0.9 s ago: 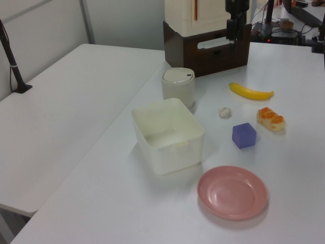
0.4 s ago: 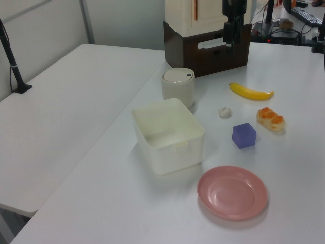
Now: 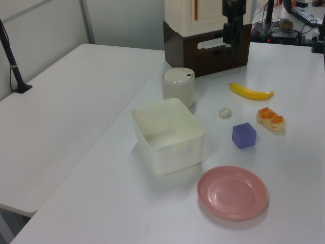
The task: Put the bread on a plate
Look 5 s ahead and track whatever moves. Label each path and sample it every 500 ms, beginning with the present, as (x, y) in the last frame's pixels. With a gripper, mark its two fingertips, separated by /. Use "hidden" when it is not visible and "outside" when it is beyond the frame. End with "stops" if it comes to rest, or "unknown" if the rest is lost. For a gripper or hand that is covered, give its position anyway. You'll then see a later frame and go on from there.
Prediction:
orange-topped bread roll: (271, 119) (271, 119) (271, 119) (271, 119) (271, 119) (271, 119) (271, 119) (271, 119) (272, 120) (273, 123) (265, 138)
gripper: (237, 44)/(229, 54) (236, 46)/(229, 55) (236, 50)/(229, 60) (237, 61)/(231, 71) (239, 80)/(237, 92) (256, 77)/(250, 88) (264, 93)/(255, 103) (273, 108)/(262, 117) (271, 116)/(265, 121) (275, 114)/(271, 120) (267, 131)/(263, 138)

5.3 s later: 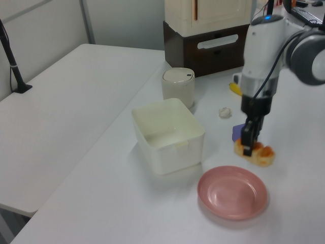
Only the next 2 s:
orange-topped bread roll: (254, 152) (231, 173) (223, 180) stops
gripper: (252, 146)/(247, 154) (233, 161)/(225, 173) (233, 146)/(222, 163) (243, 87)/(236, 102) (242, 62)/(237, 74)

